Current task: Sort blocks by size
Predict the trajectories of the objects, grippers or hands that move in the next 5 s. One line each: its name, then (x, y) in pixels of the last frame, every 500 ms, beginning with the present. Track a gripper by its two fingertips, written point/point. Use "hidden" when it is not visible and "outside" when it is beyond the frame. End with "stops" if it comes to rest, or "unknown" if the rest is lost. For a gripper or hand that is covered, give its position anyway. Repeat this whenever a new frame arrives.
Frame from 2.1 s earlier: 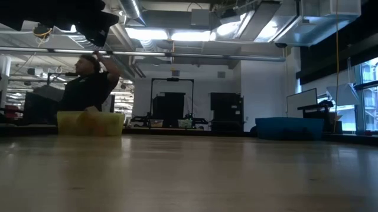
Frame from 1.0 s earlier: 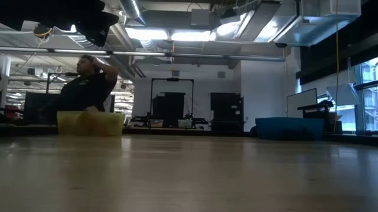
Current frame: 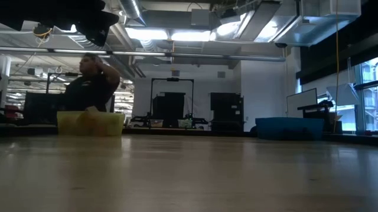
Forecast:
long dark green block: hidden hidden hidden hidden hidden hidden hidden (264, 51) (252, 58) (240, 64) (266, 85)
robot's left gripper: (116, 19)/(105, 8) (116, 19)/(105, 9) (116, 19)/(105, 9) (116, 19)/(105, 9) (117, 19)/(105, 9) (118, 25)/(106, 16) (127, 32)/(112, 16) (139, 35)/(124, 13) (135, 38)/(111, 15) (125, 44)/(104, 27) (126, 57)/(109, 48)
robot's right gripper: outside outside outside outside outside outside outside (271, 60)/(277, 66) (208, 49)/(216, 54) (238, 70)/(244, 69) (267, 88)/(272, 84)

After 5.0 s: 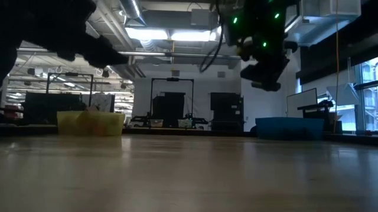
long dark green block: (266, 85) (281, 95) (283, 108) hidden hidden hidden hidden hidden hidden hidden hidden
robot's left gripper: (126, 57)/(109, 48) (122, 65)/(102, 57) (125, 58)/(107, 48) (129, 53)/(114, 41) (130, 49)/(115, 36) (130, 46)/(116, 33) (131, 42)/(116, 28) (131, 39)/(117, 25) stops
robot's right gripper: (267, 88)/(272, 84) (283, 97)/(286, 93) (278, 104)/(282, 102) (286, 118)/(295, 114) (267, 97)/(278, 95) (277, 81)/(292, 85) (359, 69)/outside outside outside outside (377, 137)/outside

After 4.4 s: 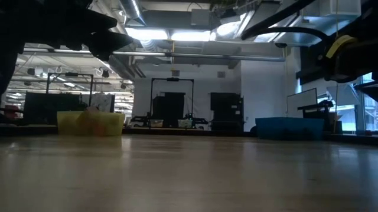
long yellow block: hidden hidden (339, 98) (298, 87) (281, 92) (282, 100) (285, 114) hidden hidden hidden hidden
robot's right gripper: outside outside (331, 99)/(340, 100) (282, 87)/(288, 85) (272, 92)/(277, 89) (274, 100)/(279, 97) (277, 115)/(282, 112) (277, 117)/(284, 112) (272, 104)/(283, 98) (290, 91)/(297, 91) outside

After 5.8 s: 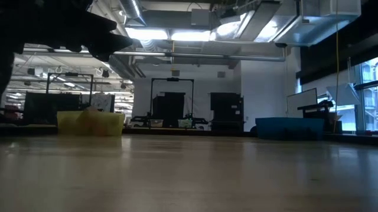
large red block: hidden hidden hidden hidden hidden hidden hidden (217, 81) (181, 80) (135, 78) (120, 87)
robot's left gripper: (131, 41)/(116, 27) (131, 40)/(116, 27) (131, 43)/(116, 30) (131, 43)/(116, 31) (131, 43)/(116, 31) (131, 43)/(116, 30) (130, 45)/(115, 31) (115, 43)/(97, 28) (105, 1)/outside outside outside
robot's right gripper: outside outside outside outside outside outside (329, 114)/(327, 113) (238, 85)/(240, 85) (190, 74)/(192, 75) (144, 74)/(147, 74) (121, 84)/(123, 84)

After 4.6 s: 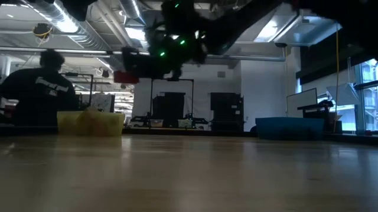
large red block: (126, 77) (118, 89) (110, 101) (107, 108) stops
robot's left gripper: outside outside outside outside outside outside (108, 25)/(92, 7) (111, 28)/(96, 12) (113, 23)/(98, 7) stops
robot's right gripper: (137, 75)/(140, 76) (119, 84)/(121, 85) (117, 95)/(120, 96) (112, 104)/(120, 104) (120, 67)/(129, 69) (151, 37)/(157, 40) (186, 10)/(188, 20) outside outside/(368, 25) outside outside

